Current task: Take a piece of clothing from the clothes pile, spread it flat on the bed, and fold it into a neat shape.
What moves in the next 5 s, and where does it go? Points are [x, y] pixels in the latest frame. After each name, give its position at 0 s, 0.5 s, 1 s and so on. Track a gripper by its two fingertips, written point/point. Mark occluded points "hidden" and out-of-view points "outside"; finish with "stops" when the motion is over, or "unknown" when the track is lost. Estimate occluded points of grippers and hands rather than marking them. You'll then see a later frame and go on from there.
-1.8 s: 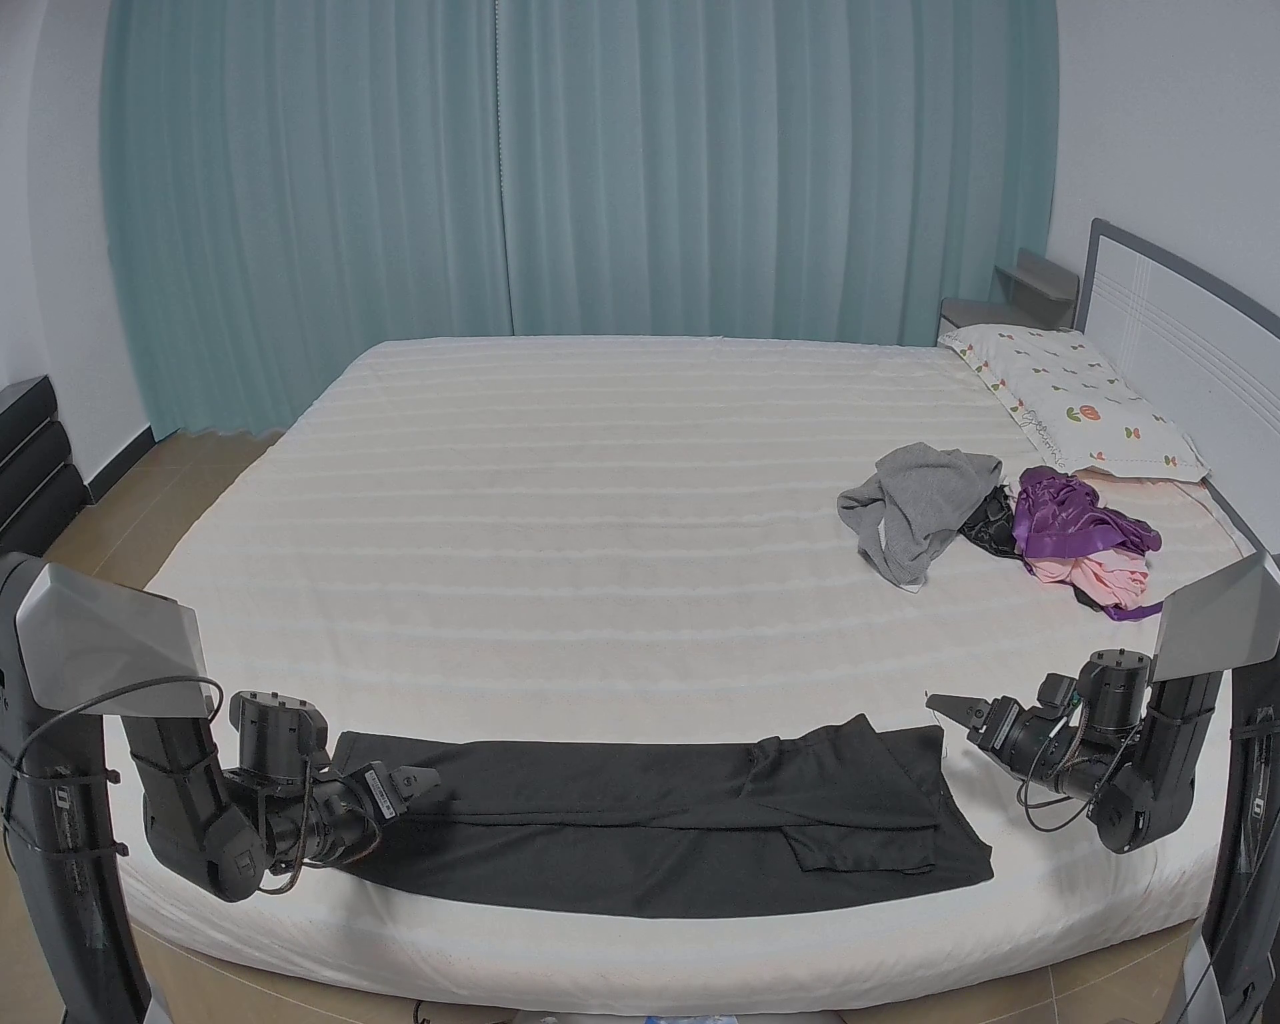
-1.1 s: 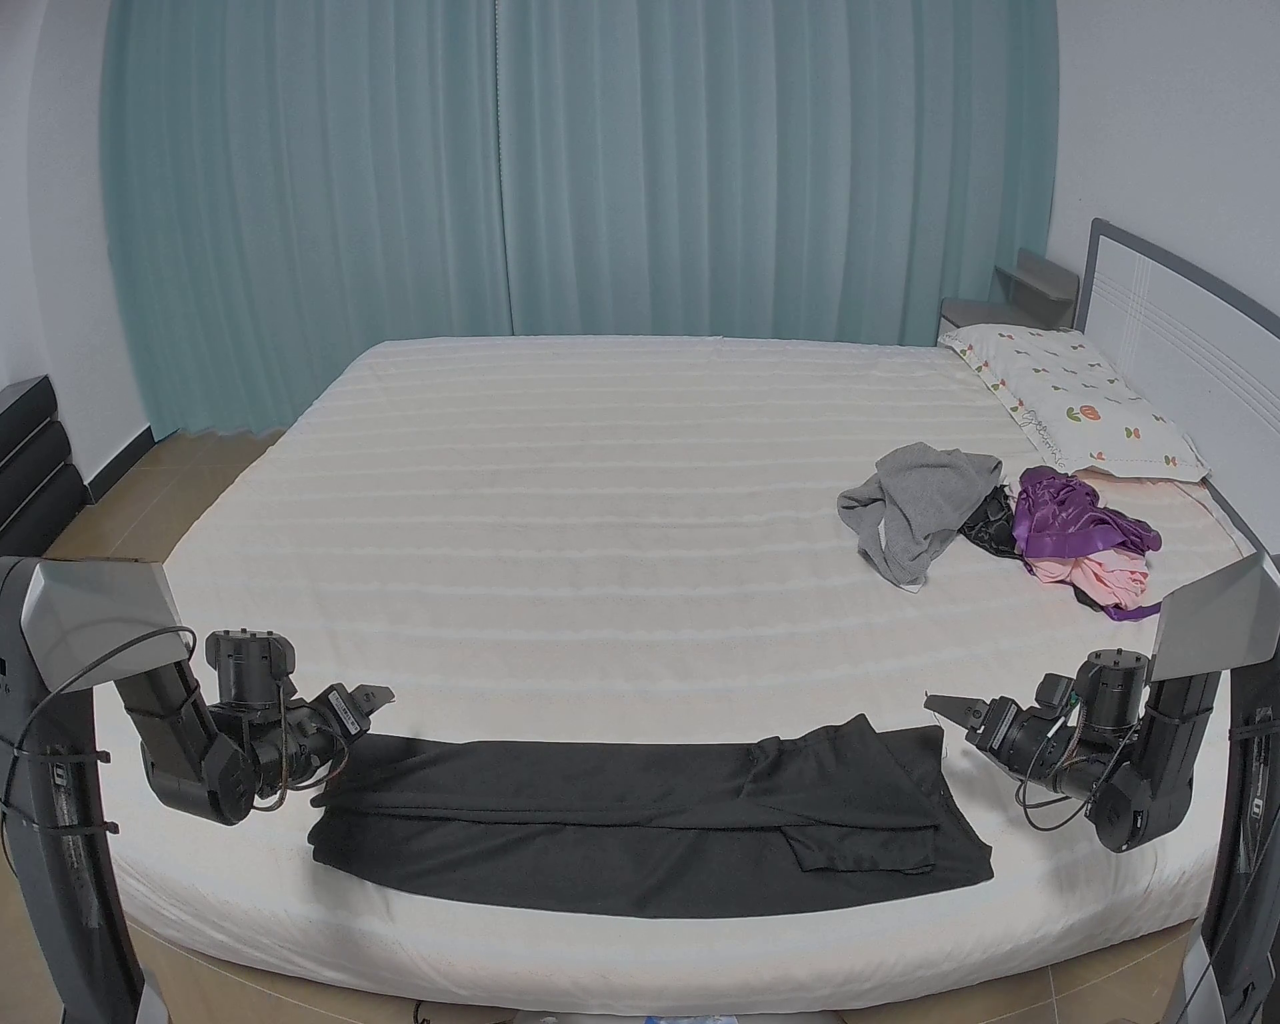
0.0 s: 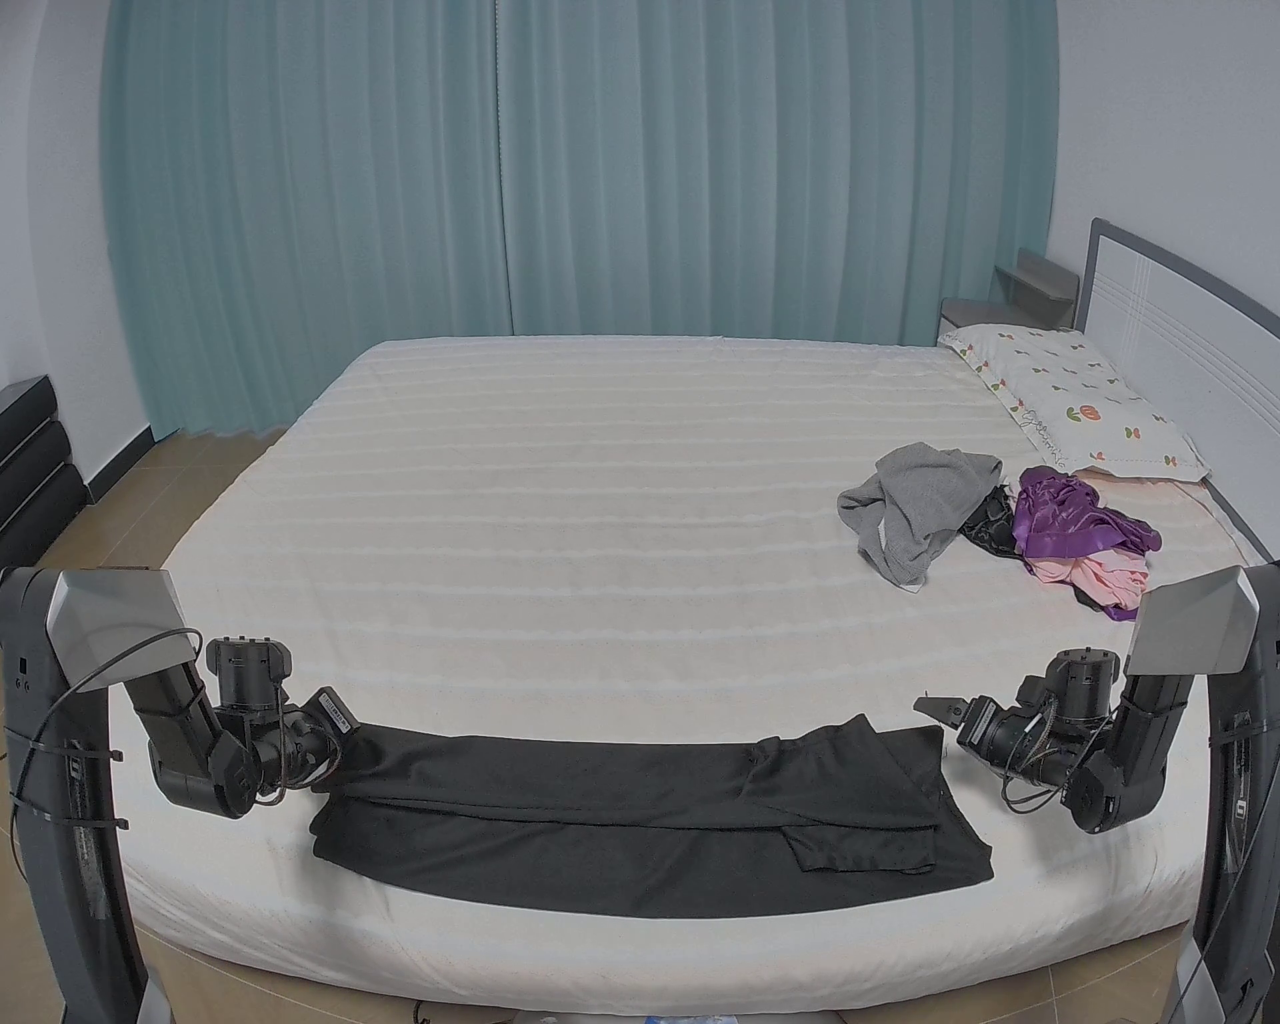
robot's left gripper: [346, 726]/[349, 723] [346, 727]/[348, 724] [346, 729]/[349, 726] [322, 749]/[367, 705] [311, 786]/[355, 721] [316, 815]/[362, 748] [330, 794]/[353, 760] [328, 759]/[330, 756] [327, 749]/[330, 745] [327, 748]/[329, 744] [328, 732]/[330, 728]
robot's right gripper: [919, 705]/[962, 740] [923, 721]/[935, 731] [940, 706]/[943, 708] [922, 684]/[964, 722] [935, 677]/[976, 730] [936, 702]/[971, 765] [933, 715]/[970, 778] [914, 724]/[957, 784] [899, 755]/[947, 813] [927, 791]/[931, 795] [933, 757]/[936, 760]

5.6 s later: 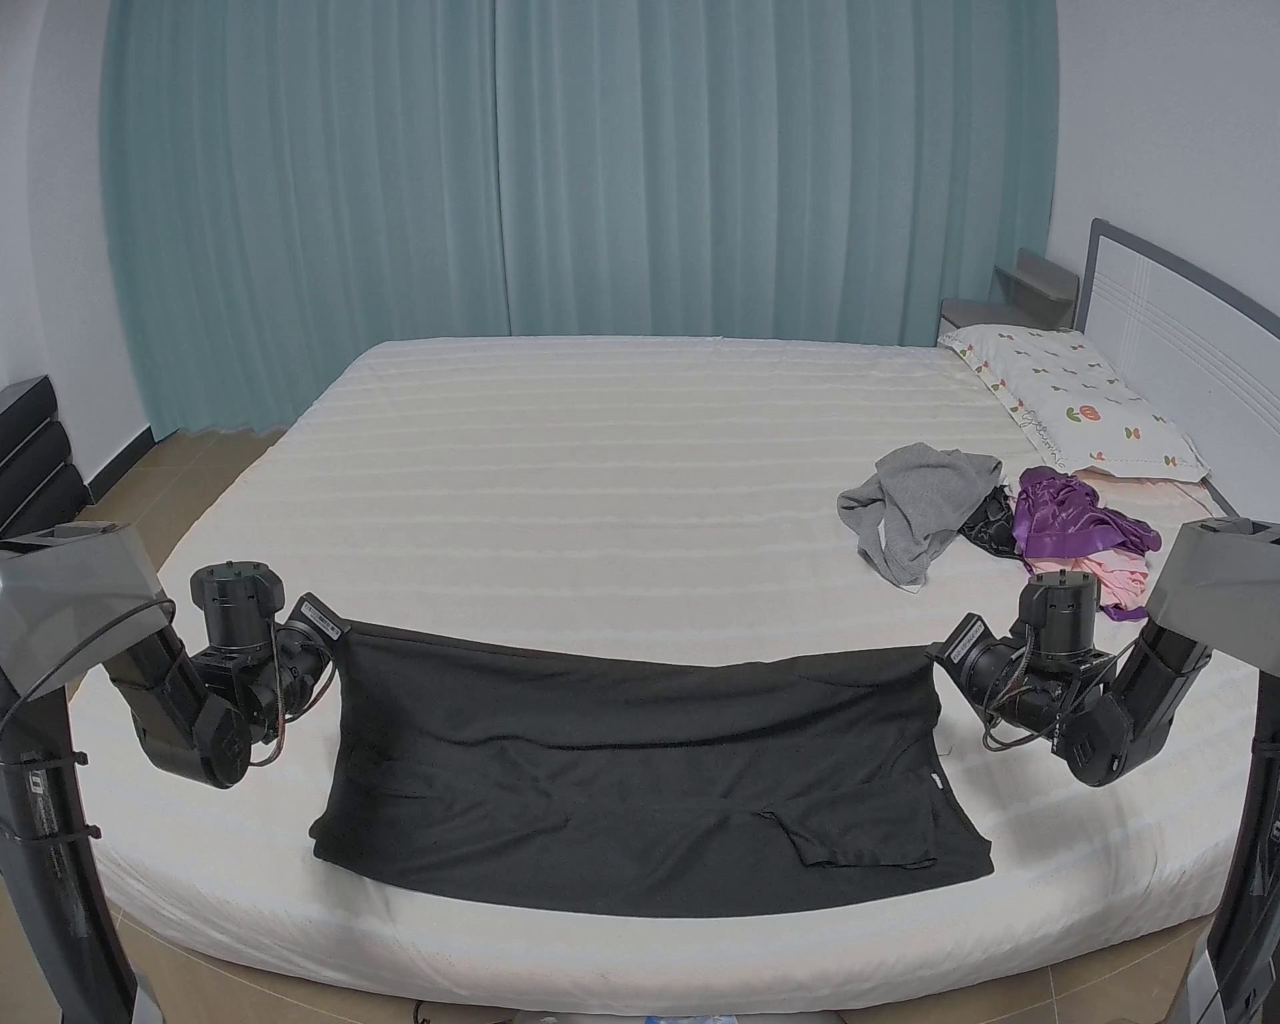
black shirt: [640, 776] [639, 767] [639, 764] [646, 786] [653, 805] stops
robot's left gripper: [331, 631]/[333, 627] [326, 653]/[329, 649] [327, 605]/[329, 601] [327, 672]/[329, 668] [335, 741]/[338, 738] [325, 739]/[328, 736] [329, 764]/[332, 761] [299, 757]/[349, 700] [329, 721]/[382, 671] [351, 715]/[360, 707] [341, 708]/[344, 706]
robot's right gripper: [932, 652]/[935, 656] [932, 660]/[934, 663] [922, 604]/[924, 608] [928, 671]/[930, 674] [934, 738]/[938, 741] [942, 740]/[945, 743] [935, 775]/[940, 779] [925, 704]/[975, 751] [916, 701]/[963, 747] [910, 705]/[957, 750] [905, 701]/[952, 744]

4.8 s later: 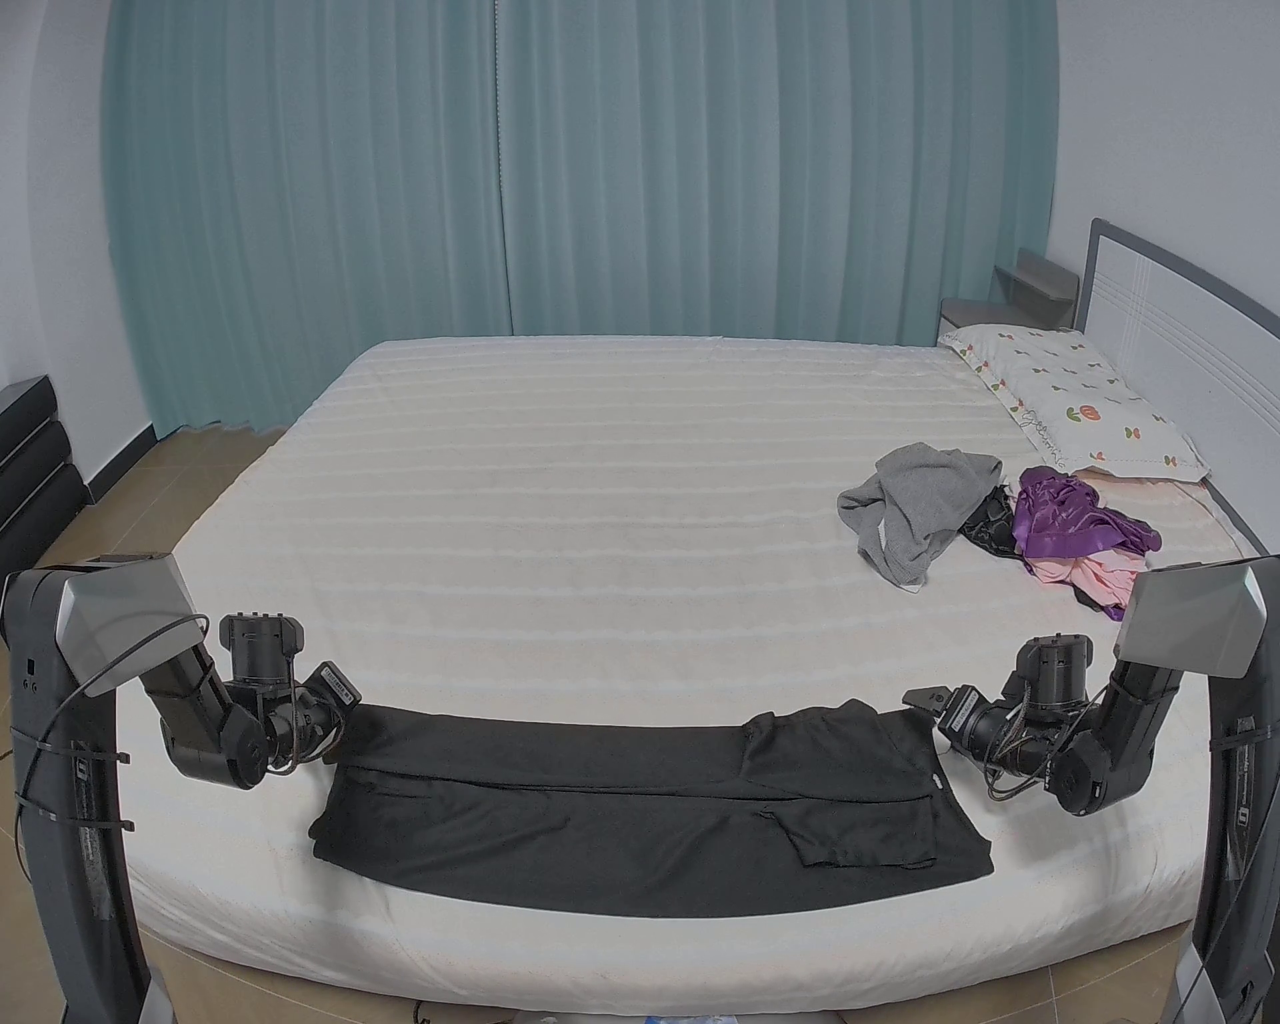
robot's left gripper: [342, 704]/[345, 701] [342, 713]/[345, 710] [344, 720]/[348, 716] [316, 742]/[363, 684] [302, 805]/[346, 740] [310, 830]/[361, 772] [332, 820]/[337, 816] [326, 827]/[330, 824] stops
robot's right gripper: [908, 699]/[954, 744] [927, 721]/[931, 725] [940, 712]/[943, 714] [926, 681]/[971, 729] [953, 703]/[993, 763] [948, 718]/[986, 778] [950, 744]/[992, 798] [952, 799]/[1006, 842] [918, 824]/[978, 860] [938, 840]/[944, 843] [957, 820]/[960, 822]

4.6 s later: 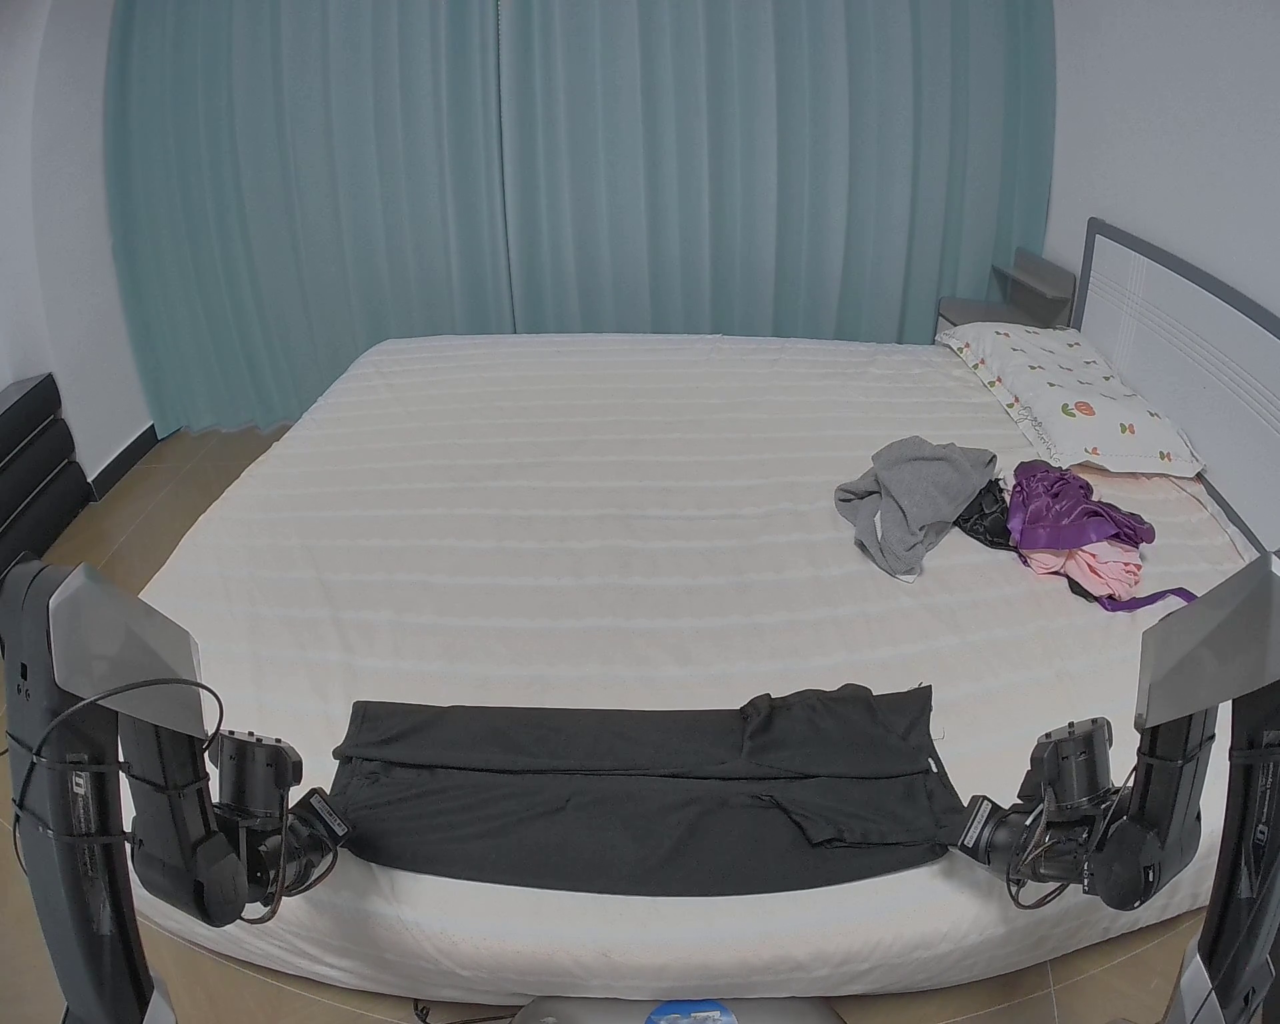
robot's left gripper: [327, 829]/[331, 826] [320, 823]/[323, 820] [317, 835]/[320, 833] [296, 874]/[356, 833] [284, 819]/[343, 768] [337, 767]/[402, 717] [385, 789]/[450, 743] [348, 783]/[408, 734] [315, 768]/[369, 715] [330, 729]/[383, 678] [348, 723]/[404, 684]
robot's right gripper: [943, 837]/[946, 839] [961, 816]/[964, 819] [968, 825]/[972, 828] [957, 848]/[974, 856] [973, 774]/[1026, 811] [991, 730]/[1034, 779] [987, 738]/[1030, 786] [981, 745]/[1025, 792] [979, 749]/[1023, 796] [977, 753]/[1021, 800] [971, 759]/[1015, 805]

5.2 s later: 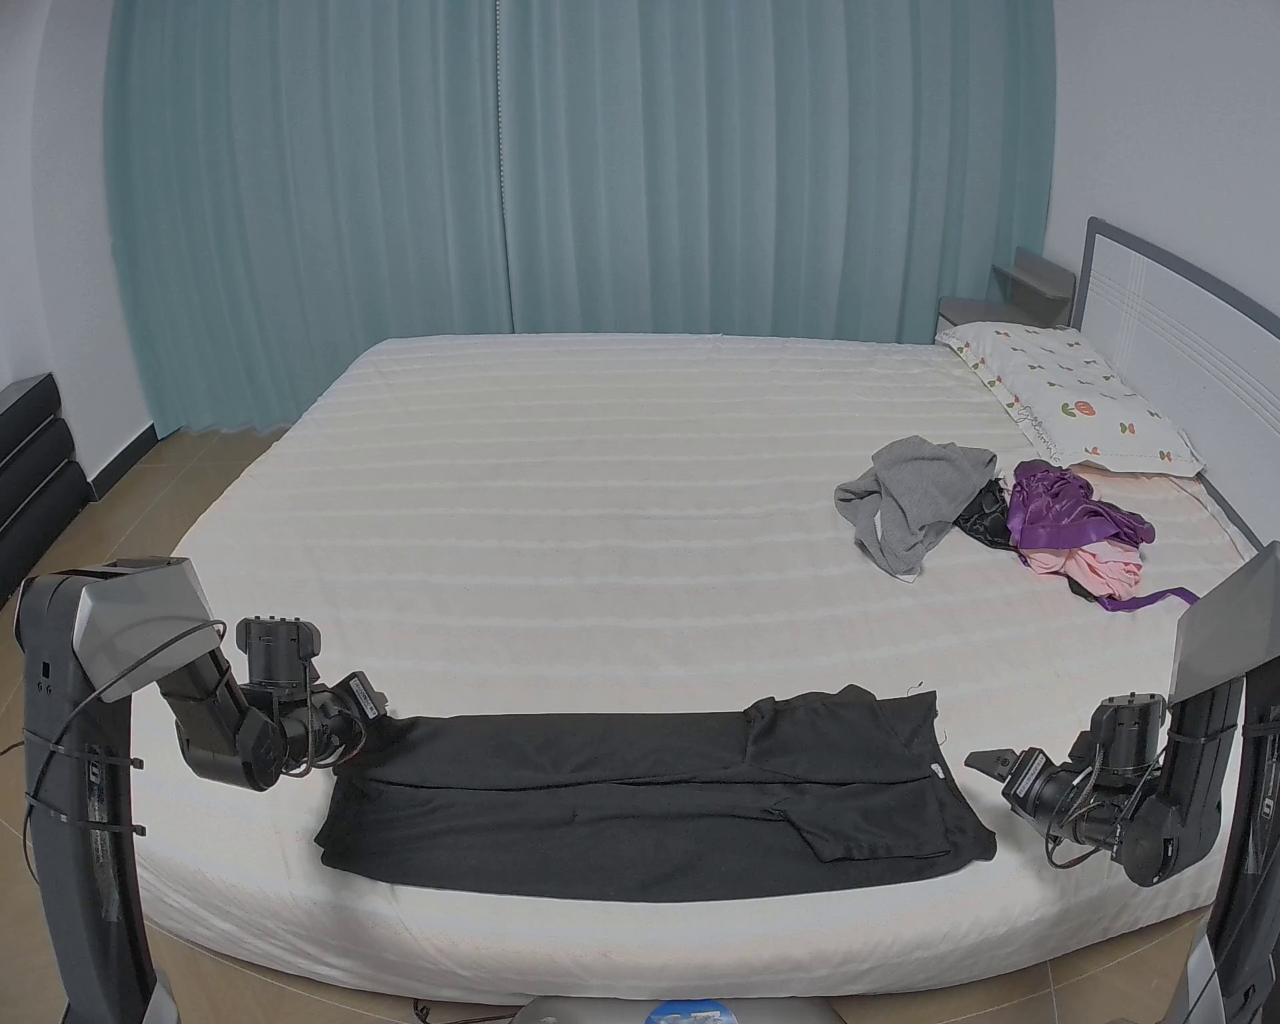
black shirt: [656, 798] [654, 796] [654, 796] [654, 796] [654, 796] [654, 796] [654, 796] [655, 786] [657, 768] stops
robot's left gripper: [362, 715]/[383, 701] [352, 704]/[355, 702] [328, 725]/[376, 681] [333, 752]/[391, 717] [335, 773]/[398, 749] [368, 764]/[375, 762] [366, 764]/[371, 762] [368, 760]/[372, 758] [376, 746]/[381, 744] [384, 741]/[389, 739] [388, 733]/[392, 730]

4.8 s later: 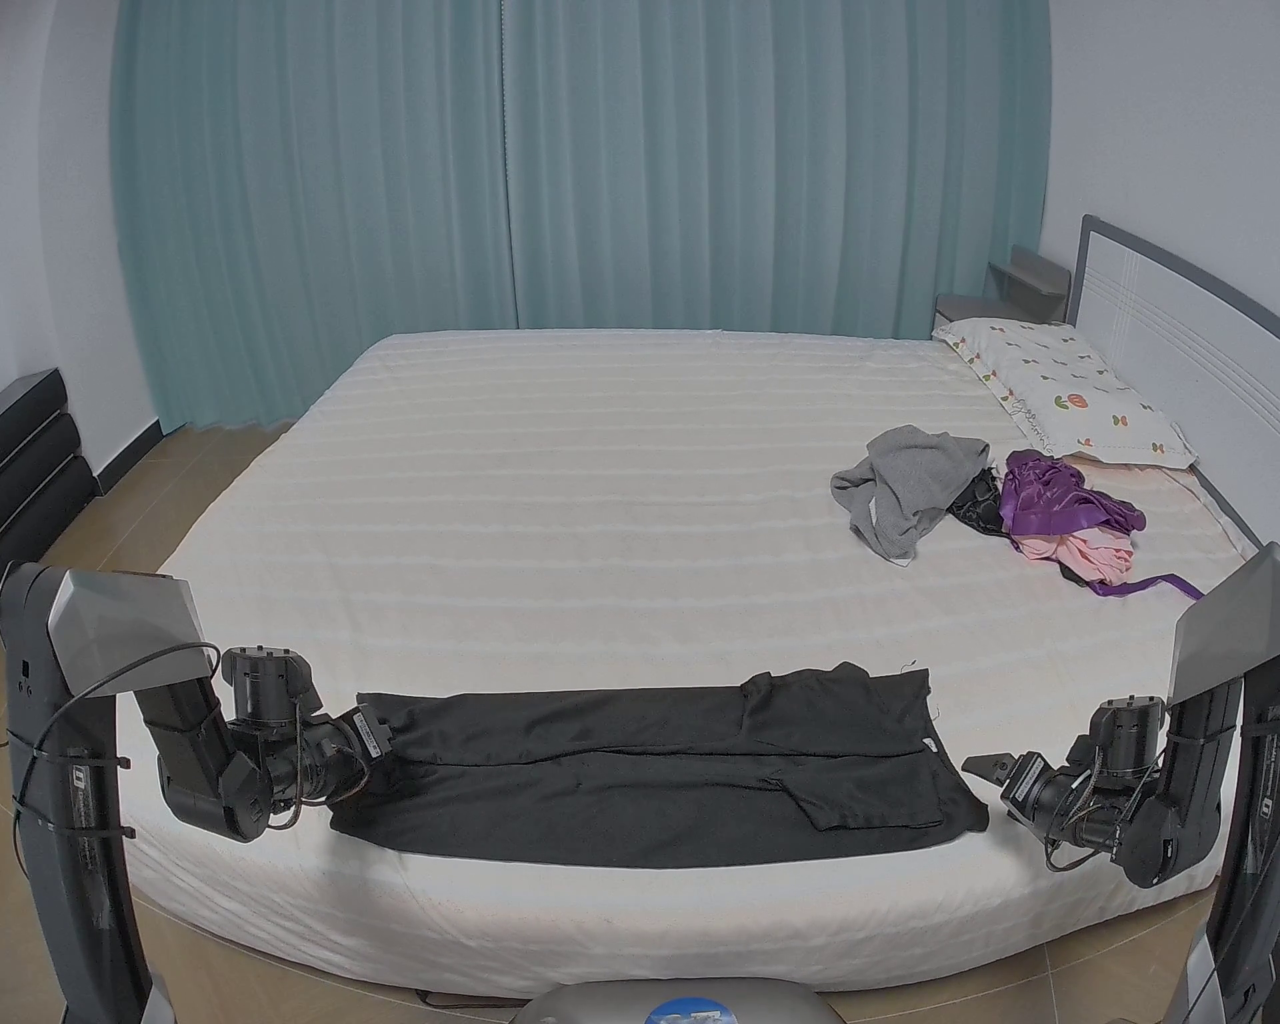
black shirt: [658, 770] [644, 770] [598, 772] [550, 774] [514, 778] [478, 782] [464, 784] [464, 784] [479, 784] [556, 786] [614, 789]
robot's left gripper: [383, 736]/[388, 734] [391, 728]/[395, 725] [408, 715]/[412, 712] [452, 712]/[457, 710] [502, 699]/[508, 696] [546, 707]/[553, 705] [505, 717]/[585, 675] [418, 760]/[475, 696] [368, 806]/[411, 736] [367, 804]/[406, 730] [364, 793]/[401, 721]
robot's right gripper: [967, 766]/[1011, 811] [967, 767]/[1011, 812] [966, 767]/[1011, 813] [964, 774]/[1009, 819] [959, 778]/[1004, 823] [959, 778]/[1004, 823] [959, 779]/[1004, 823] [936, 772]/[982, 815] [815, 755]/[873, 783] [772, 765]/[835, 789] [779, 774]/[844, 796]

